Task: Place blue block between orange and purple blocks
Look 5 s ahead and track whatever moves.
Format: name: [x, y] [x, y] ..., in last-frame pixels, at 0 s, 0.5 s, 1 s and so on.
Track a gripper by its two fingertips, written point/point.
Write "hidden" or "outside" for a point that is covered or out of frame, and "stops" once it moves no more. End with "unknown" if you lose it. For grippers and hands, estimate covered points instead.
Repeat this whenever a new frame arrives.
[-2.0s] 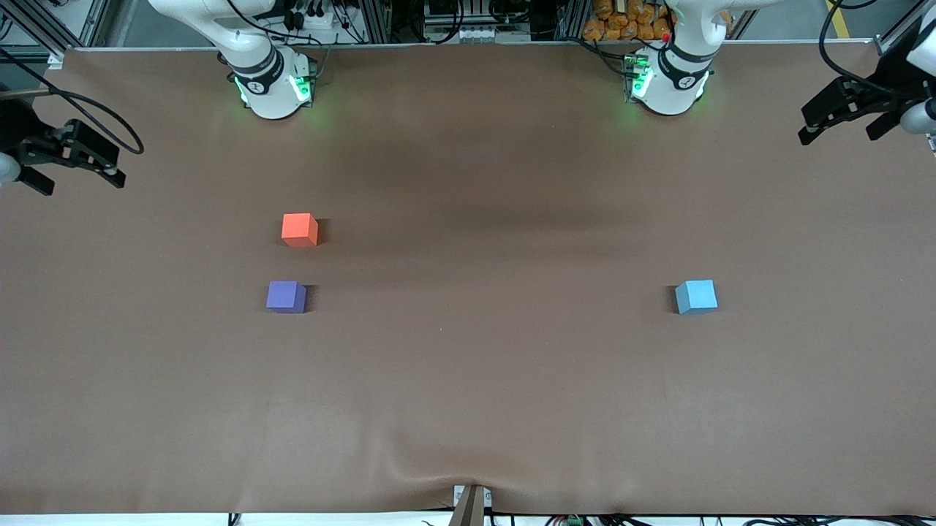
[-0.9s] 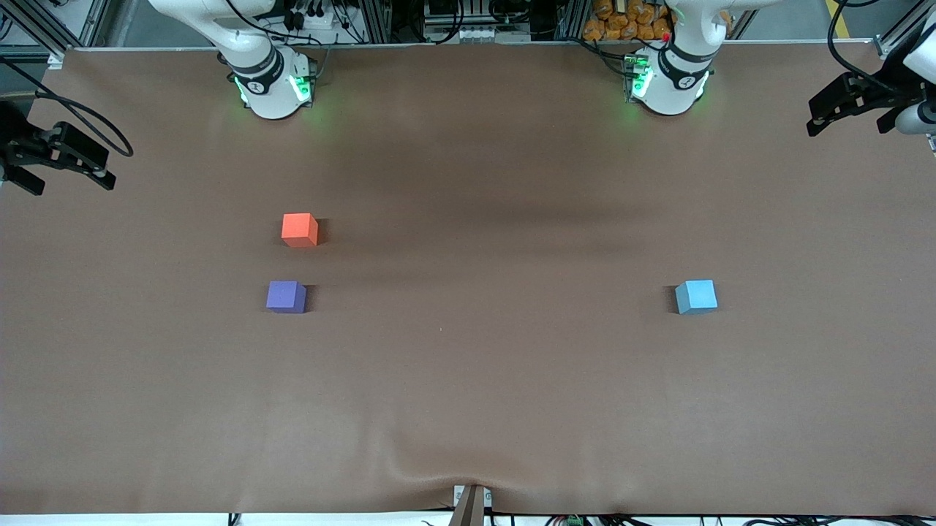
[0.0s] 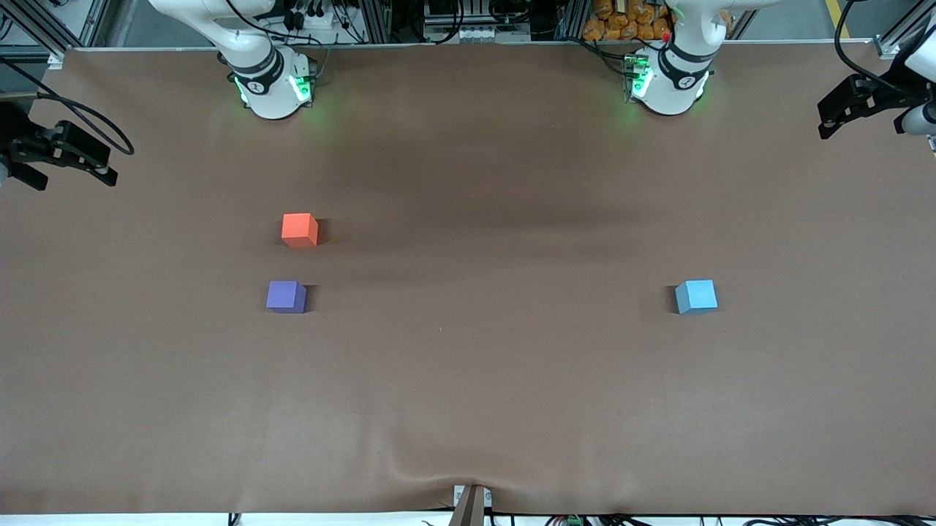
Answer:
robot's left gripper: [824, 134]/[894, 128] [826, 136]/[895, 129] [823, 140]/[891, 134] [823, 140]/[891, 134] [821, 142]/[889, 136] [818, 152]/[884, 146] [808, 166]/[871, 160] [795, 194]/[855, 190] [769, 252]/[821, 249] [727, 259]/[773, 257] [704, 270]/[748, 270]

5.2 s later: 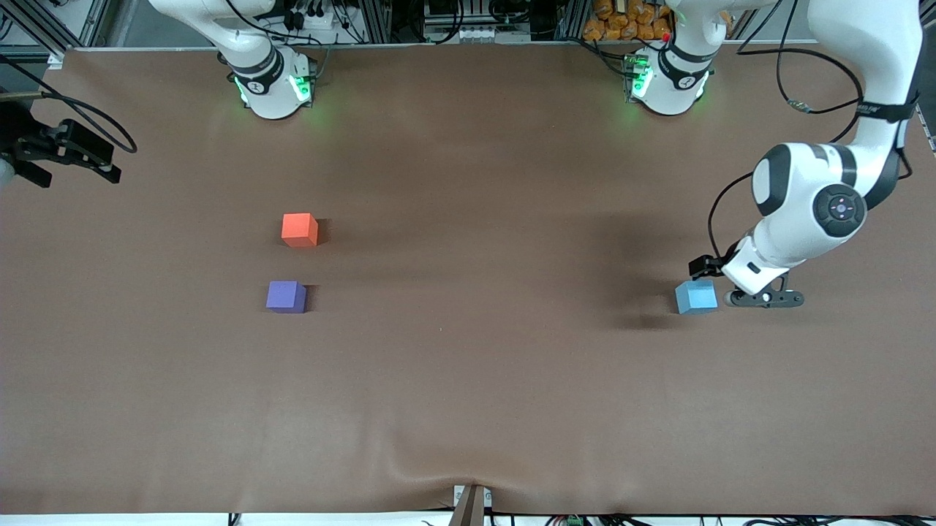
light blue block: [696, 297] [696, 297] [696, 297] [696, 297] [685, 296] [658, 286] hidden hidden hidden [423, 256] [423, 256]
robot's left gripper: [696, 277]/[738, 278] [684, 288]/[723, 288] [677, 297]/[715, 298] [677, 302]/[708, 302] [680, 303]/[703, 304] [629, 281]/[654, 285] [517, 238]/[542, 244] [445, 218]/[469, 223] [410, 241]/[433, 244] [399, 252]/[436, 257] [449, 250]/[499, 247]
robot's right gripper: [52, 181]/[116, 177] [52, 181]/[116, 177] [53, 181]/[117, 177] [53, 181]/[117, 177] [54, 181]/[118, 177] [57, 181]/[121, 177] [60, 181]/[124, 177] [60, 188]/[124, 183] [110, 232]/[166, 226] [118, 230]/[174, 224] [165, 217]/[218, 221]

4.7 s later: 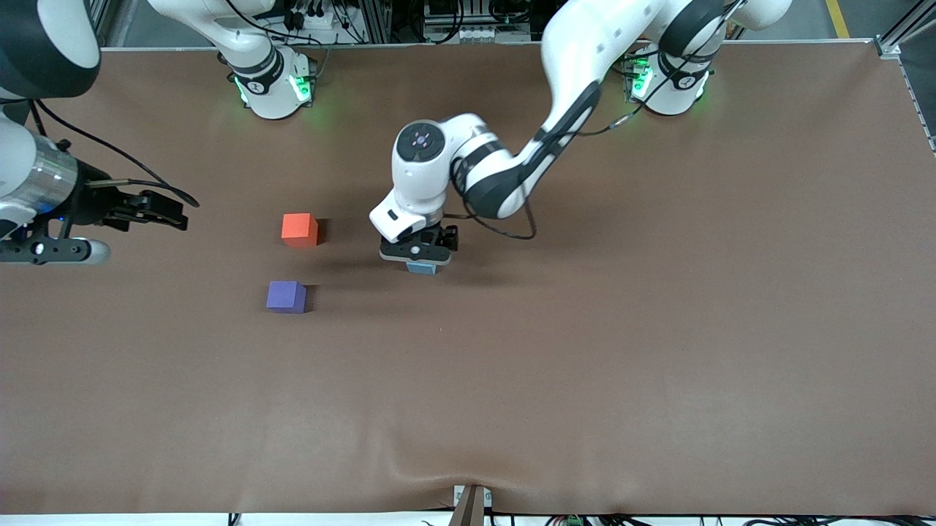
light blue block: [423, 256] [423, 256] [423, 256] [423, 256] [423, 256] [423, 256] [423, 256] [393, 259] [357, 263] [329, 264] [305, 264]
robot's left gripper: [398, 249]/[439, 253] [519, 237]/[574, 227] [672, 216]/[736, 209] [778, 206]/[840, 198] [786, 195]/[848, 184] [786, 197]/[848, 188] [785, 202]/[847, 194] [789, 194]/[852, 188] [790, 198]/[854, 191] [800, 206]/[863, 198] [806, 206]/[870, 200]
robot's right gripper: [130, 225]/[184, 224] [188, 216]/[240, 220] [265, 216]/[315, 223] [343, 231]/[390, 232] [388, 240]/[430, 238] [399, 246]/[439, 244] [409, 249]/[447, 247] [416, 254]/[440, 252] [360, 251]/[386, 248] [289, 256]/[314, 250] [273, 256]/[296, 250]

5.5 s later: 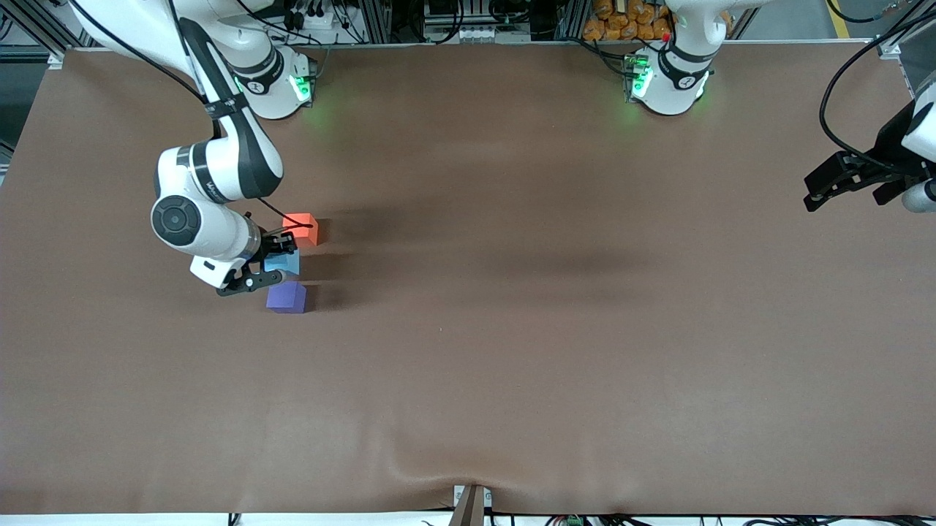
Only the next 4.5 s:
robot's left gripper: [810, 207]/[874, 200] [800, 206]/[864, 200] [795, 206]/[859, 201] [795, 206]/[859, 201] [798, 204]/[863, 201] [798, 204]/[863, 201] [799, 204]/[863, 200] [802, 202]/[867, 198] [773, 195]/[836, 193] [780, 184]/[844, 181]
robot's right gripper: [266, 256]/[288, 250] [269, 256]/[291, 251] [271, 257]/[293, 251] [279, 257]/[300, 252] [279, 257]/[304, 252] [275, 252]/[312, 243] [235, 257]/[280, 245] [143, 270]/[197, 259] [67, 228]/[131, 217] [51, 174]/[115, 175]

